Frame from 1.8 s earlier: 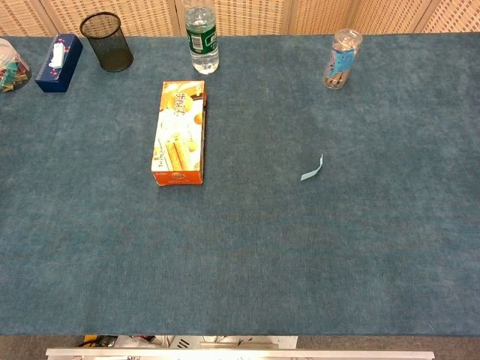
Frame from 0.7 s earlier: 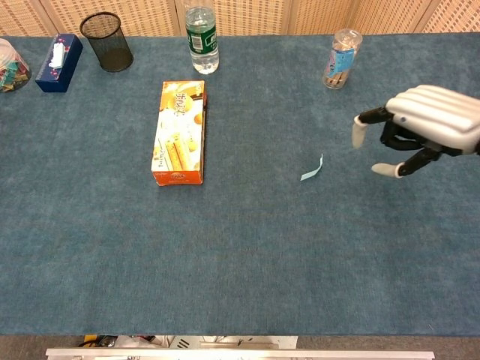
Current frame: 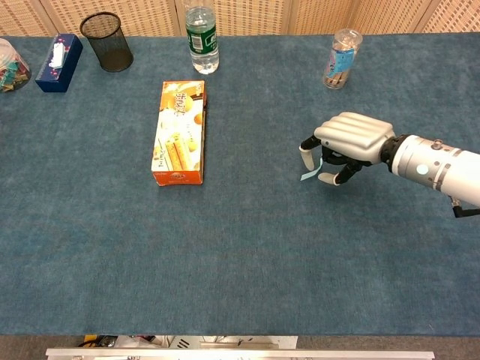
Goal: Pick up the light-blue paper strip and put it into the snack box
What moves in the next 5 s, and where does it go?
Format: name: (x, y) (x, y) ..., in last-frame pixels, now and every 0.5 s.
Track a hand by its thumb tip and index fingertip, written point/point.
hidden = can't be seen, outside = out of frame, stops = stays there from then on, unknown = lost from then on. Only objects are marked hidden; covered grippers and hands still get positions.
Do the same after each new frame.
light-blue paper strip: (314, 171) (314, 171) (314, 171) (313, 169) (289, 146) (241, 133) (206, 134) (186, 134) (175, 137) (176, 144) (178, 149)
right robot hand: (320, 177)/(311, 168) (316, 179)/(306, 169) (313, 178)/(304, 169) (308, 177)/(308, 170) (281, 155)/(285, 148) (232, 141)/(237, 134) (194, 141)/(200, 135) (174, 140)/(179, 134) (163, 143)/(168, 137) (164, 148)/(164, 136) (170, 141)/(158, 115)

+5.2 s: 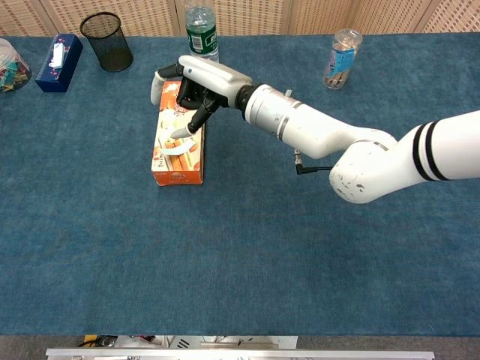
left robot hand: outside outside (9, 136)/(49, 77) (86, 126)/(131, 96) (134, 134)/(176, 113) (147, 147)/(188, 131) (149, 156)/(189, 144) (148, 156)/(187, 144) (148, 155)/(188, 143) (149, 155)/(190, 141) (151, 158)/(191, 147)
right robot hand: (173, 135)/(155, 102) (259, 65)/(251, 63) (418, 40)/(405, 52) (456, 31)/(435, 37) (457, 32)/(427, 24) (470, 31)/(440, 21) (478, 29)/(455, 18) (478, 29)/(460, 17) (478, 29)/(468, 15) (478, 30)/(473, 16) outside

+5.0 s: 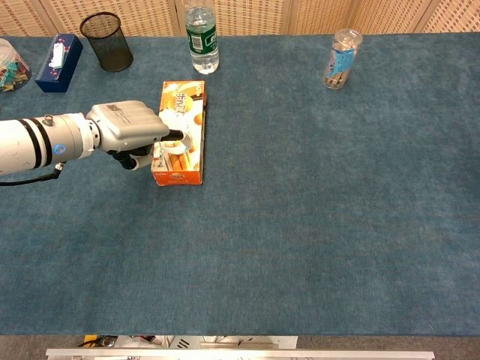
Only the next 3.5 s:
left robot hand: (151, 158)/(191, 147) (151, 161)/(191, 148) (152, 157)/(191, 146) (154, 156)/(193, 143) (155, 157)/(193, 146) (150, 155)/(189, 142) (145, 141)/(184, 123) (48, 112)/(73, 64)

